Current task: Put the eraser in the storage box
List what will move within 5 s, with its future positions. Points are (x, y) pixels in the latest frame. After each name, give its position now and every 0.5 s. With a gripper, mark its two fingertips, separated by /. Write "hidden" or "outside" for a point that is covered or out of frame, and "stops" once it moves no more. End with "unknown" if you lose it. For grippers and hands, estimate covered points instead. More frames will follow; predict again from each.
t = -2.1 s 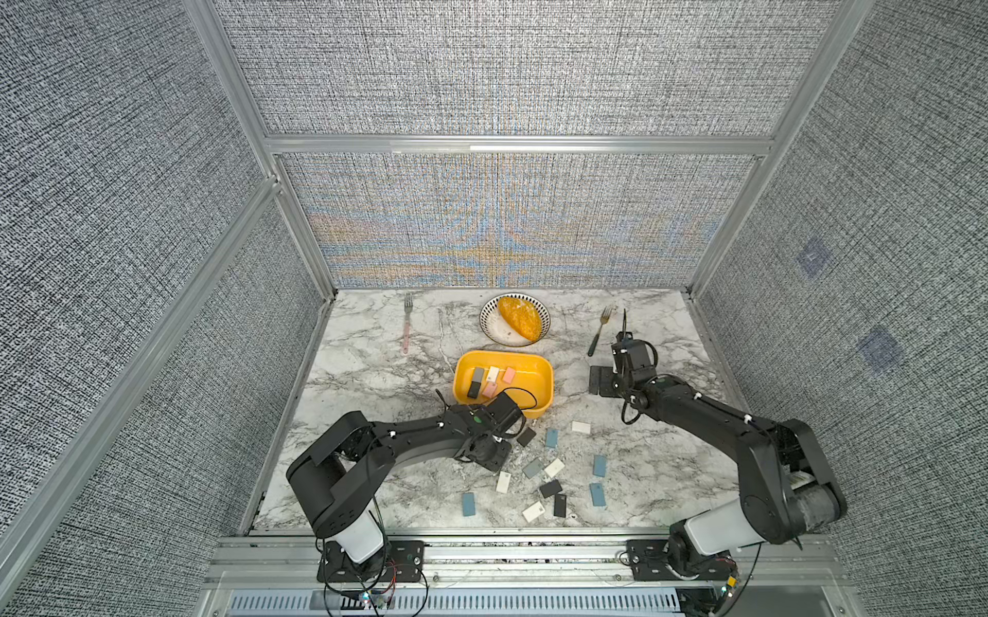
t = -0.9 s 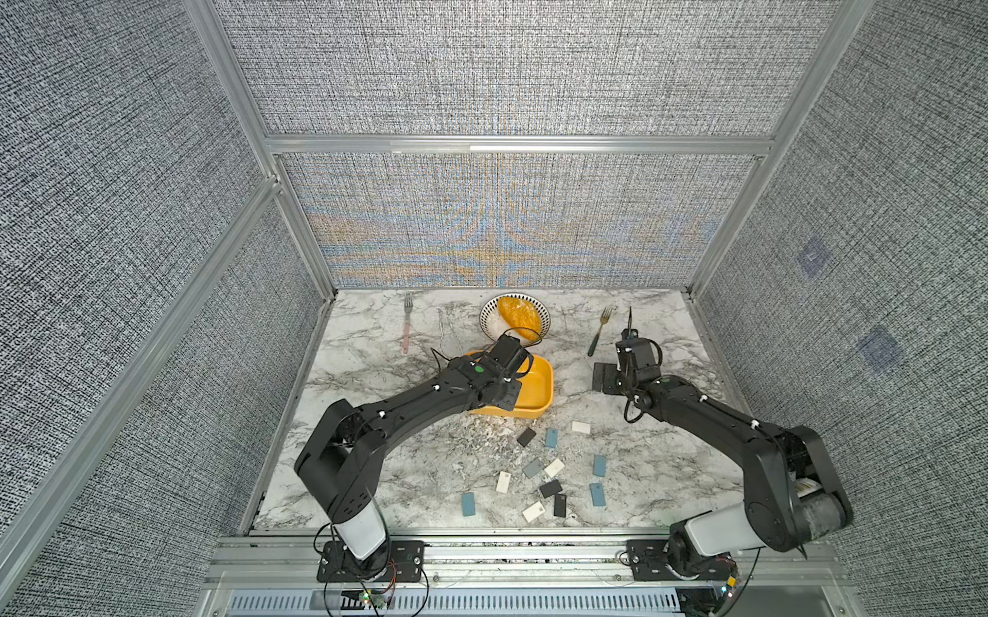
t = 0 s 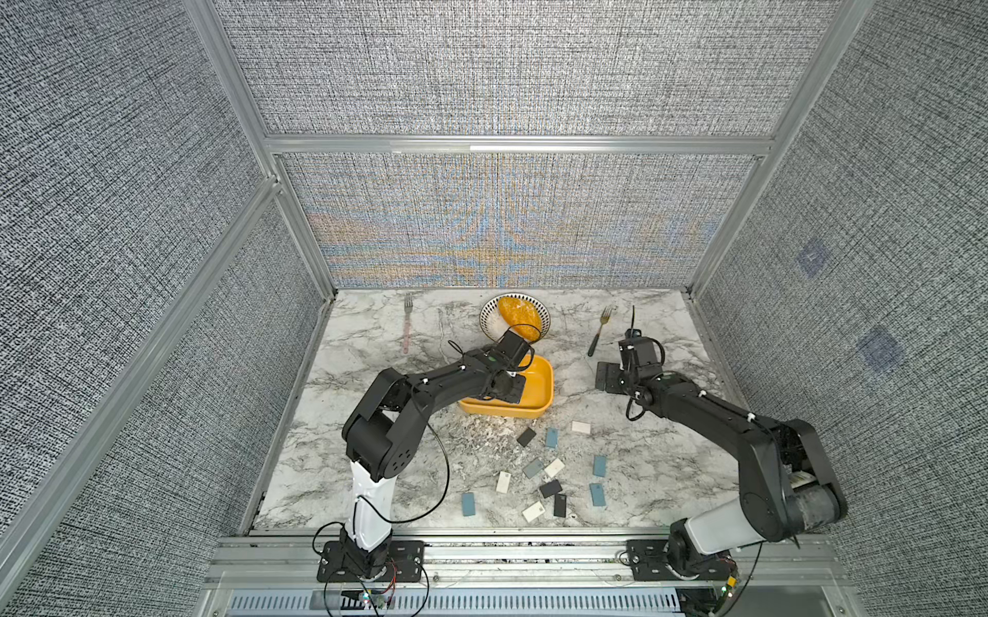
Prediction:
robot's left gripper: (505, 389)/(513, 392) (506, 390)/(514, 393) (502, 388)/(518, 393) (503, 361)/(521, 367) (454, 411)/(475, 417) (453, 465)/(474, 471) (458, 492)/(480, 498) (455, 502)/(478, 508) (462, 504)/(473, 507) (466, 475)/(477, 478) (493, 413)/(504, 416)

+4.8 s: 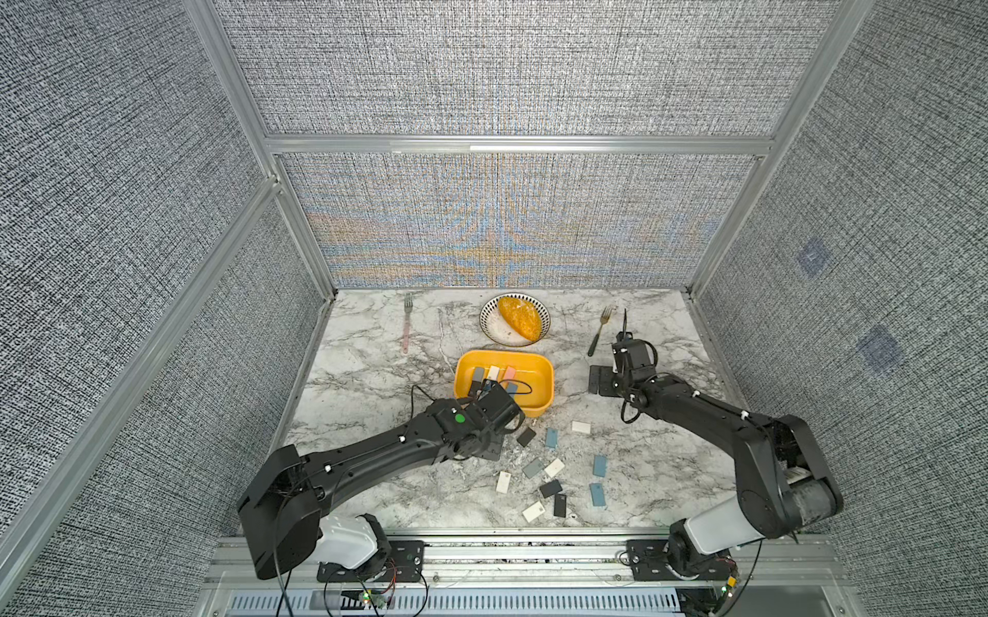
robot's left gripper: (479, 437)/(490, 440) (513, 385)/(523, 388) (521, 380)/(529, 382) (524, 371)/(533, 374) (525, 374)/(534, 377) (523, 376)/(533, 379) (521, 373)/(536, 378) (510, 347)/(528, 352) (487, 404)/(505, 413) (495, 460)/(513, 469) (496, 475)/(514, 485)

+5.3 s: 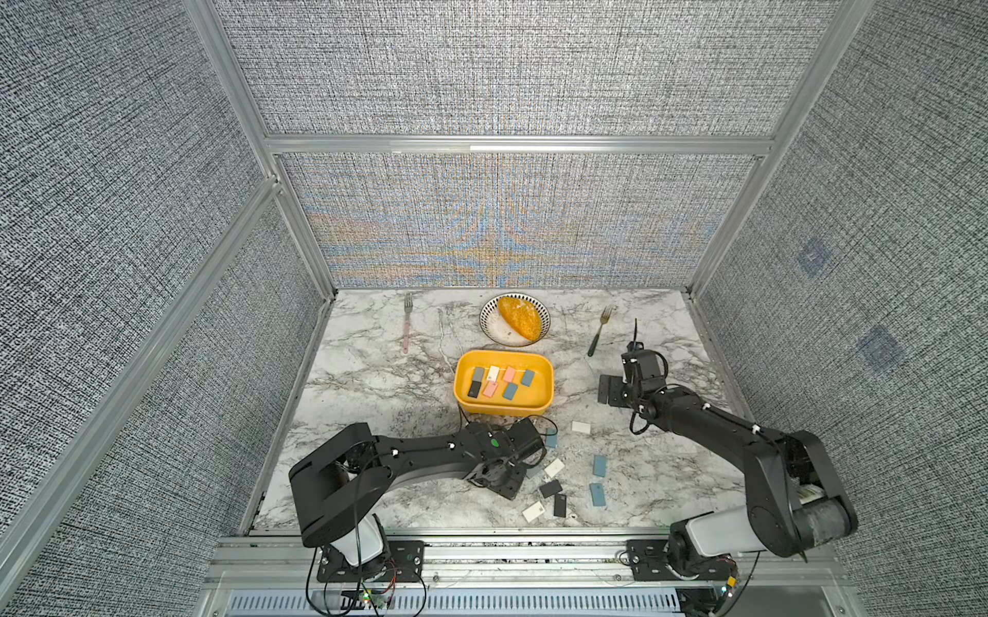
robot's left gripper: (495, 478)/(514, 488) (499, 481)/(510, 487) (503, 457)/(511, 461) (510, 396)/(519, 400) (522, 387)/(530, 391) (528, 388)/(536, 392) (530, 389)/(537, 392) (529, 389)/(539, 393) (528, 377)/(545, 384) (502, 340)/(531, 350) (427, 338)/(469, 345)
robot's right gripper: (602, 386)/(638, 389) (602, 386)/(638, 389) (602, 386)/(638, 389) (603, 380)/(639, 384) (605, 372)/(642, 377) (611, 373)/(648, 379) (612, 374)/(649, 380) (610, 376)/(647, 381) (601, 377)/(638, 381) (559, 404)/(597, 401) (543, 439)/(576, 436)

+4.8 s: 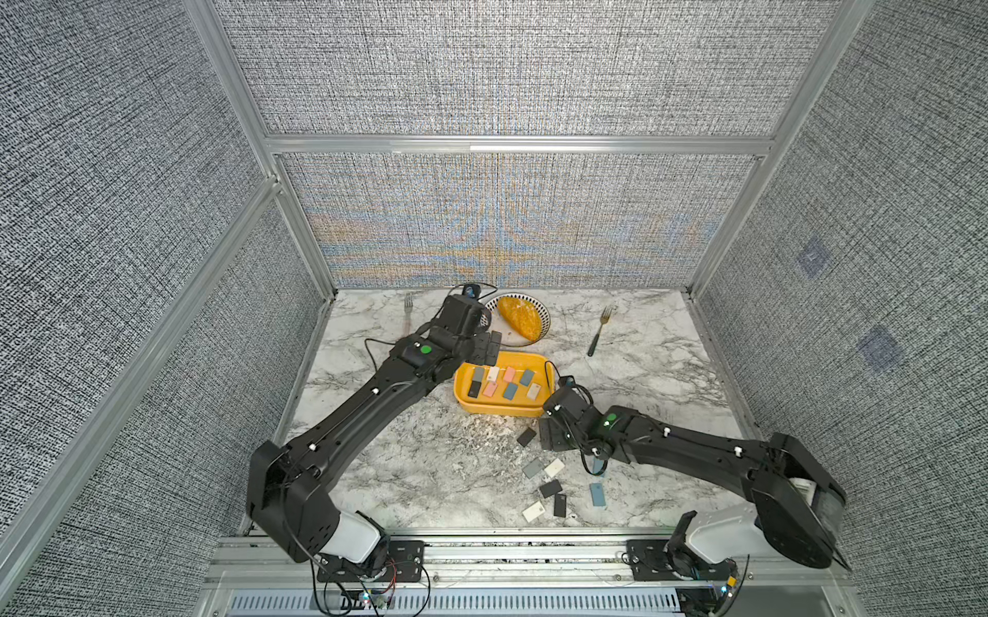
robot's left gripper: (451, 330)/(493, 340) (422, 350)/(464, 354) (417, 351)/(458, 353) (420, 351)/(460, 352) (420, 352)/(460, 353) (421, 352)/(461, 353) (420, 352)/(459, 352) (417, 345)/(457, 344) (413, 335)/(453, 333) stops
robot's right gripper: (543, 431)/(579, 427) (544, 444)/(572, 442) (540, 440)/(565, 438) (541, 439)/(562, 438) (541, 438)/(557, 437) (544, 436)/(552, 436) (549, 419)/(557, 419) (540, 385)/(546, 384) (527, 373)/(533, 372) stops

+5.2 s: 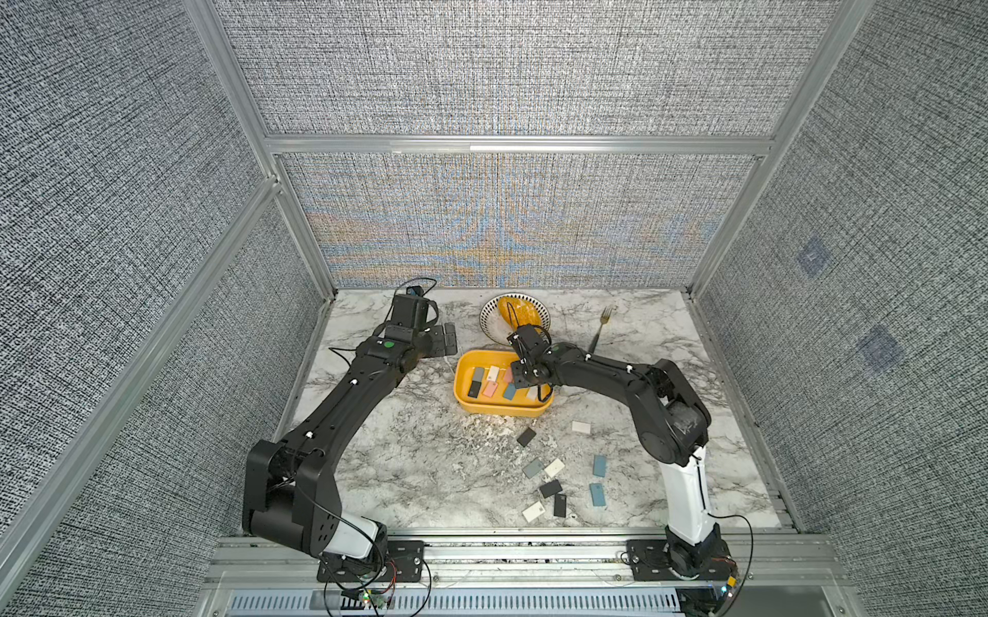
robot's right gripper: (518, 375)/(532, 372) (518, 363)/(544, 357) (562, 418)/(592, 409) (575, 440)/(606, 434) (580, 437)/(610, 433) (575, 428)/(605, 425) (572, 426)/(593, 423) (576, 425)/(586, 424) (574, 405)/(582, 404) (526, 374)/(534, 372) (510, 373)/(517, 370)

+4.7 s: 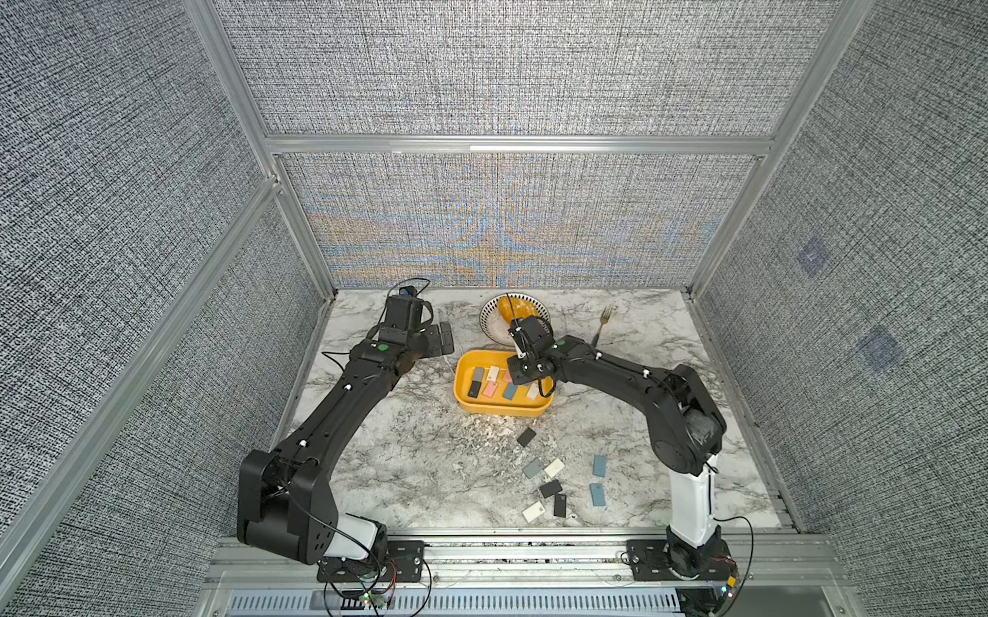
robot's right gripper: (515, 370)/(523, 368) (506, 371)/(514, 369) (503, 373)/(512, 370) (493, 367)/(514, 361) (549, 400)/(577, 397) (571, 435)/(600, 436) (584, 456)/(613, 459) (586, 464)/(614, 468) (591, 464)/(609, 467) (592, 463)/(600, 464) (577, 428)/(586, 428)

